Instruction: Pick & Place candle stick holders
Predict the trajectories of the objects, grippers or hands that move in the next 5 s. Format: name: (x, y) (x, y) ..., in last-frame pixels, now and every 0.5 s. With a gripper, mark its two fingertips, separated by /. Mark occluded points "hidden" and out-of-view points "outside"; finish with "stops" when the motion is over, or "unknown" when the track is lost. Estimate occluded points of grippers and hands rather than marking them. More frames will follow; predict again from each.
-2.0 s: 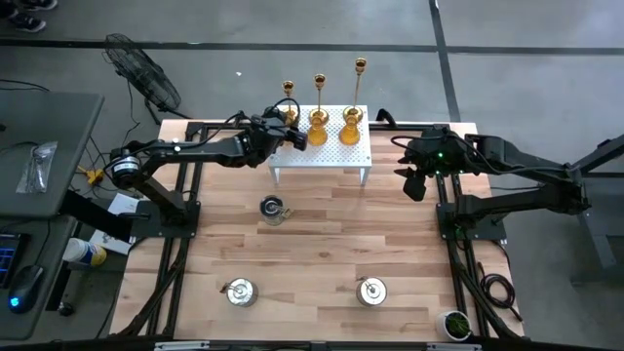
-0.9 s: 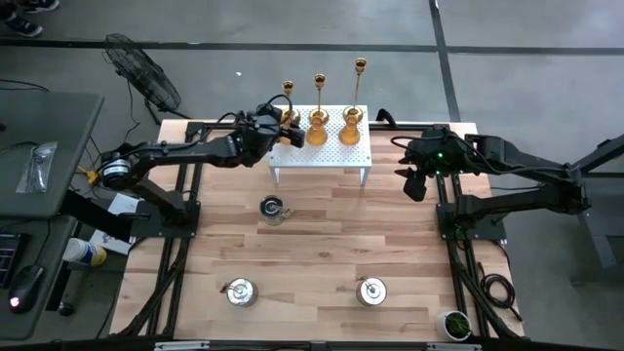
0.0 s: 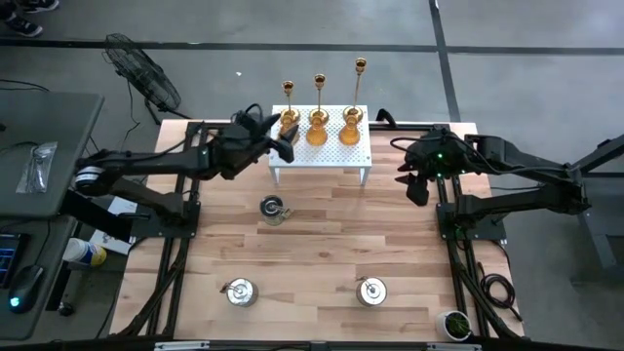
robot's left gripper: (280, 114)/(298, 125) (267, 135)/(282, 147) (249, 142)/(263, 156) (229, 149)/(241, 165) (228, 156)/(238, 172) (228, 156)/(238, 172) (233, 162)/(241, 178) (246, 182)/(243, 203) (234, 175)/(234, 195) stops
robot's right gripper: (395, 179)/(397, 171) (395, 191)/(396, 184) (390, 221)/(391, 214) (396, 255)/(397, 247) (395, 275)/(398, 261) (387, 295)/(396, 277) (371, 288)/(383, 272) (372, 287)/(385, 271) (371, 282)/(385, 268) (370, 294)/(385, 280) (376, 296)/(391, 280)

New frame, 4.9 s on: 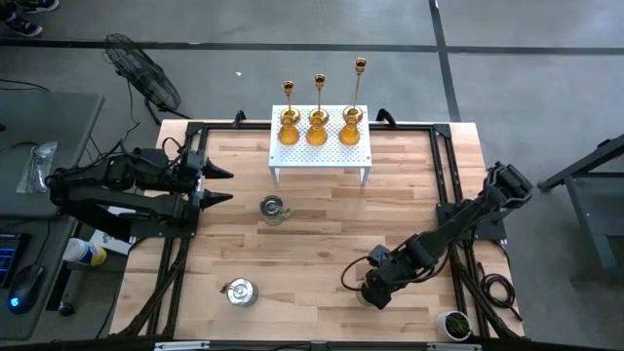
silver metal canister with clasp: (371, 292) (371, 292) (371, 292) (371, 292) hidden hidden hidden hidden (385, 274) (377, 233) (367, 183)
robot's right gripper: (378, 297)/(394, 280) (374, 302)/(387, 282) (371, 302)/(387, 280) (367, 303)/(386, 283) (365, 302)/(384, 283) (360, 306)/(379, 286) (359, 300)/(376, 284) (363, 301)/(380, 285) (375, 287)/(392, 270) (370, 239)/(388, 224) (359, 185)/(379, 176)

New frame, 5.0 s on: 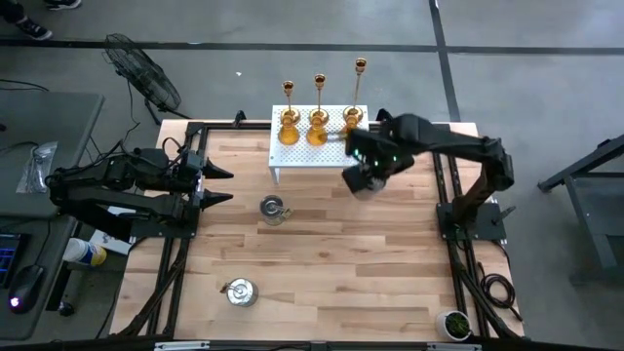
silver metal canister with clasp: (369, 184) (346, 162) (345, 152) (345, 149) (344, 147) (342, 146) (344, 146) (344, 145) hidden hidden (344, 145)
robot's right gripper: (359, 187)/(380, 178) (337, 163)/(358, 155) (337, 152)/(358, 146) (338, 149)/(360, 144) (335, 147)/(356, 142) (331, 146)/(355, 141) (331, 142)/(356, 137) (335, 138)/(359, 133) (340, 148)/(364, 140) (347, 174)/(359, 169) (364, 205)/(368, 202)

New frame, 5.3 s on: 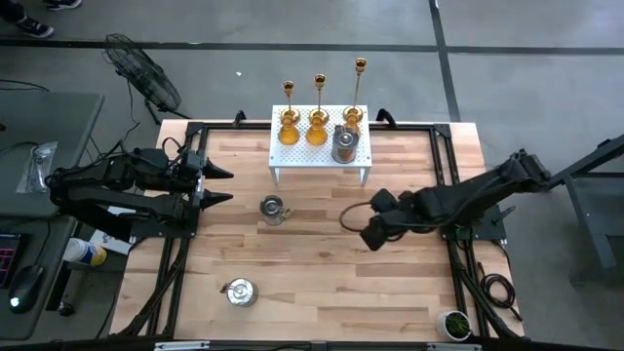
robot's left gripper: (234, 175)/(233, 195) (234, 175)/(233, 195) (234, 175)/(233, 195) (234, 175)/(233, 195) (234, 175)/(233, 195) (234, 175)/(233, 195) (234, 175)/(233, 195) (234, 175)/(233, 195) (234, 171)/(234, 193) (234, 171)/(234, 193) (249, 181)/(250, 201)
robot's right gripper: (375, 220)/(375, 220) (379, 222)/(379, 222) (374, 224)/(374, 224) (381, 213)/(381, 213) (389, 224)/(389, 224) (394, 226)/(394, 226) (392, 220)/(392, 220) stops

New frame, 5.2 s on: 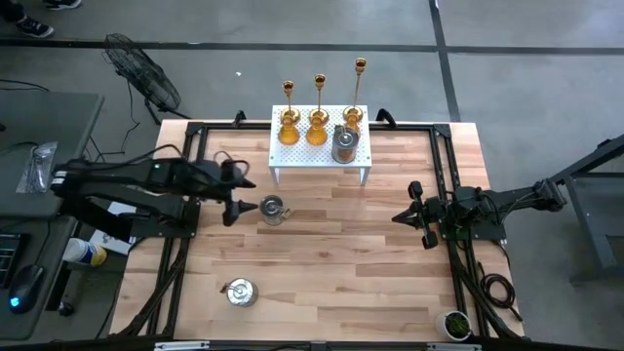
robot's left gripper: (255, 186)/(258, 205) (261, 190)/(266, 209) (249, 192)/(262, 202) (254, 194)/(267, 204) (250, 196)/(265, 207) (251, 199)/(265, 211) (251, 206)/(263, 215) (251, 209)/(258, 215) stops

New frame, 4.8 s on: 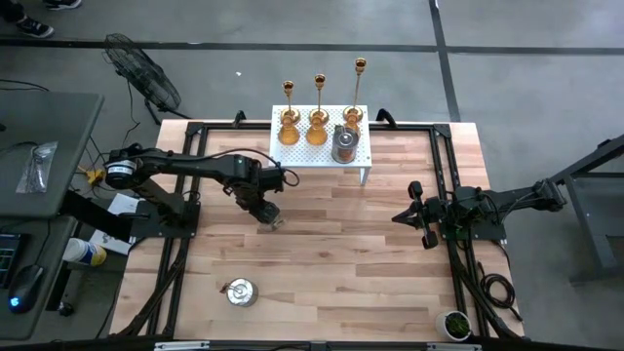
silver metal canister with clasp: (268, 216) (267, 219) (266, 220) (265, 220) (267, 219) (277, 212) (286, 196) (299, 174) (305, 156) stops
robot's left gripper: (252, 213)/(254, 215) (253, 213)/(253, 214) (253, 214)/(253, 214) (255, 211)/(255, 211) (258, 212)/(258, 212) (266, 206)/(266, 206) (277, 187)/(277, 187) (293, 161)/(293, 161) (292, 146)/(292, 146) (294, 142)/(294, 142) (293, 140)/(293, 140)

